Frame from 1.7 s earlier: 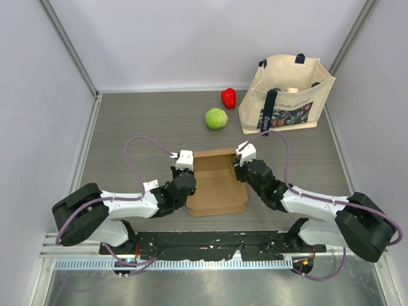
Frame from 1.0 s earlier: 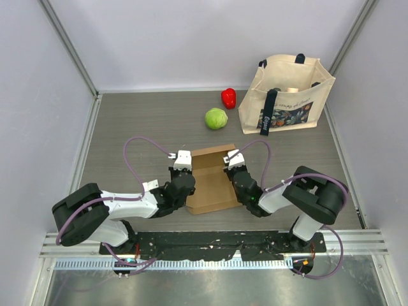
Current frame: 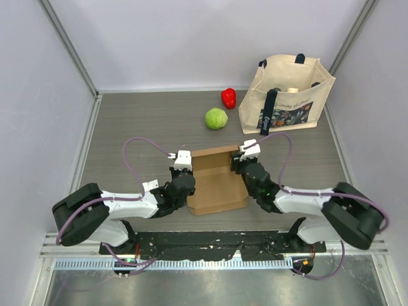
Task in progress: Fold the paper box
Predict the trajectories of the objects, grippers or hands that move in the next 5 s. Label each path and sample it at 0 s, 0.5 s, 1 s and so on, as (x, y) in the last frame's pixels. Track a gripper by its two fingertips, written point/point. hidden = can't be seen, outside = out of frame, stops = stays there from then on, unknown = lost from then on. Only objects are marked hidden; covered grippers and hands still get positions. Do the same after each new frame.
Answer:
robot's left gripper: (187, 165)/(188, 165) (189, 166)/(189, 166) (189, 166)/(189, 166) (190, 166)/(190, 166) (190, 166)/(190, 166) (188, 167)/(188, 167) (188, 166)/(188, 166) (189, 167)/(189, 167) (186, 167)/(191, 167) (171, 167)/(190, 166) (192, 186)/(206, 192)
robot's right gripper: (231, 153)/(242, 151) (235, 167)/(245, 163) (235, 169)/(243, 166) (236, 164)/(244, 161) (237, 161)/(240, 160) (235, 158)/(235, 158) (229, 164)/(240, 162) (242, 163)/(258, 162) (241, 172)/(257, 172) (240, 186)/(256, 188) (238, 190)/(249, 192)

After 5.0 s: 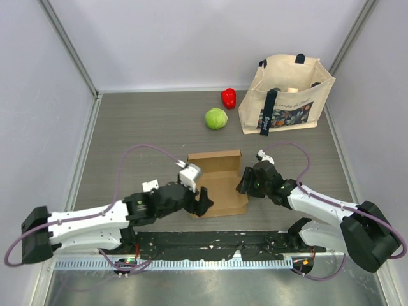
brown cardboard box: (216, 184) (214, 181) (211, 182) (202, 172) (193, 161) (177, 172) (181, 183) (187, 178) (212, 155) (213, 160) (213, 161)
robot's left gripper: (199, 192)/(213, 201) (217, 202)/(228, 223) (218, 204)/(222, 217) (219, 204)/(219, 204) (197, 156)/(198, 156) (176, 146)/(177, 146) (175, 155)/(175, 154) (162, 163)/(173, 144) (130, 185)/(150, 171) (137, 201)/(152, 184) (139, 198)/(151, 181)
robot's right gripper: (237, 189)/(248, 191) (243, 190)/(243, 190) (239, 193)/(240, 193) (243, 168)/(256, 170) (246, 168)/(263, 167) (211, 190)/(224, 178) (198, 174)/(208, 166) (208, 165)/(208, 165) (239, 151)/(239, 151) (238, 157)/(239, 157) (239, 158)/(239, 158)

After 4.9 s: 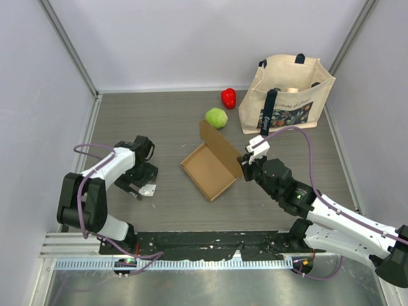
brown cardboard box: (213, 161) (213, 161) (213, 161) (211, 164) (207, 170) (207, 171) (207, 170) (205, 173) (199, 170) (198, 169) (198, 167)
small white packet: (147, 190) (146, 190) (143, 192) (153, 188) (156, 187) (156, 188) (152, 188) (159, 175) (195, 174) (195, 181) (196, 180)
robot's left gripper: (140, 198)/(152, 181) (140, 201)/(150, 185) (140, 197)/(146, 189) (138, 183)/(145, 174) (143, 195)/(156, 179) (148, 197)/(159, 181) (153, 191)/(156, 185) (154, 176)/(157, 172) (184, 167)/(198, 160) (156, 147)/(172, 140) (160, 146)/(168, 138)
robot's right gripper: (239, 158)/(239, 158) (239, 158)/(239, 158) (239, 158)/(239, 158) (238, 160)/(239, 160) (234, 165)/(234, 164) (234, 165)/(234, 164) (236, 164)/(236, 164) (232, 166)/(233, 166) (226, 161)/(226, 161) (224, 155)/(224, 154) (221, 149)/(221, 149)

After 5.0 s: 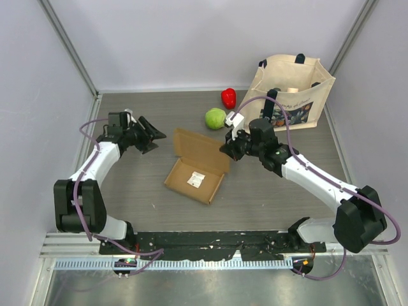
brown cardboard box: (198, 166) (200, 166) (200, 166) (200, 166) (203, 164) (205, 163) (207, 162) (207, 160) (203, 155) (205, 162) (204, 168)
small white packet: (196, 180) (197, 178) (197, 178) (198, 178) (201, 176) (205, 175) (207, 174) (207, 172) (204, 166) (206, 170) (205, 174)
robot's left gripper: (158, 145)/(166, 136) (163, 132)/(168, 121) (174, 140)/(181, 129) (168, 145)/(177, 134) (159, 148)/(177, 141) (166, 142)/(181, 144) (174, 145)/(180, 147) (180, 147)/(180, 147) (177, 139)/(177, 139) (180, 145)/(180, 145) (180, 153)/(180, 153)
robot's right gripper: (221, 149)/(221, 149) (222, 152)/(226, 148) (225, 156)/(235, 149) (228, 154)/(230, 153) (227, 143)/(227, 143) (232, 144)/(232, 144) (231, 144)/(231, 144) (231, 142)/(231, 142) (228, 139)/(228, 139) (232, 145)/(232, 145) (232, 154)/(232, 154)

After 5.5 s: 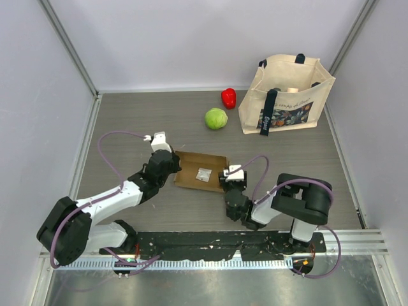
brown cardboard box: (201, 171) (202, 170) (203, 171) (206, 171) (207, 161) (209, 158) (209, 160) stops
robot's left gripper: (177, 157)/(177, 157) (175, 157)/(176, 157) (178, 157)/(178, 157) (180, 161)/(181, 161) (174, 173)/(187, 174) (199, 143)/(207, 143) (200, 162)/(206, 161) (202, 155)/(208, 154) (200, 162)/(207, 159) (177, 147)/(189, 139) (172, 157)/(185, 148)
robot's right gripper: (226, 167)/(238, 166) (228, 172)/(246, 168) (226, 138)/(242, 143) (218, 160)/(232, 162) (222, 170)/(236, 169) (220, 171)/(235, 169) (224, 161)/(233, 162) (217, 171)/(218, 171) (220, 163)/(224, 164) (227, 160)/(236, 162) (231, 162)/(234, 163)

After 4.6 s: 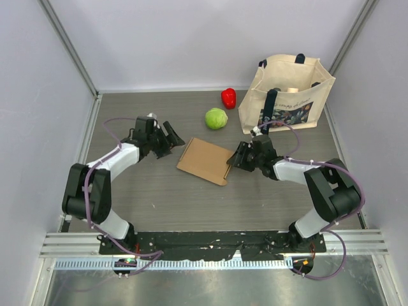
brown cardboard box: (206, 161) (208, 161) (211, 161) (214, 161) (216, 161) (213, 165) (204, 179) (201, 186) (202, 187) (212, 179) (217, 178)
robot's left gripper: (172, 152)/(184, 143) (173, 161)/(186, 152) (184, 158)/(195, 151) (185, 162)/(197, 154) (196, 160)/(203, 154) (199, 163)/(202, 158) (194, 179)/(197, 172) (191, 185)/(194, 178) (190, 187)/(194, 177) (173, 177)/(182, 162) (173, 164)/(181, 162)
robot's right gripper: (228, 162)/(235, 165) (233, 162)/(235, 163) (236, 162)/(238, 163) (239, 162)/(241, 163) (241, 162)/(242, 164) (229, 159)/(244, 160) (201, 188)/(211, 170) (202, 192)/(209, 174) (208, 190)/(212, 180) (211, 185)/(215, 177) (212, 181)/(217, 173)

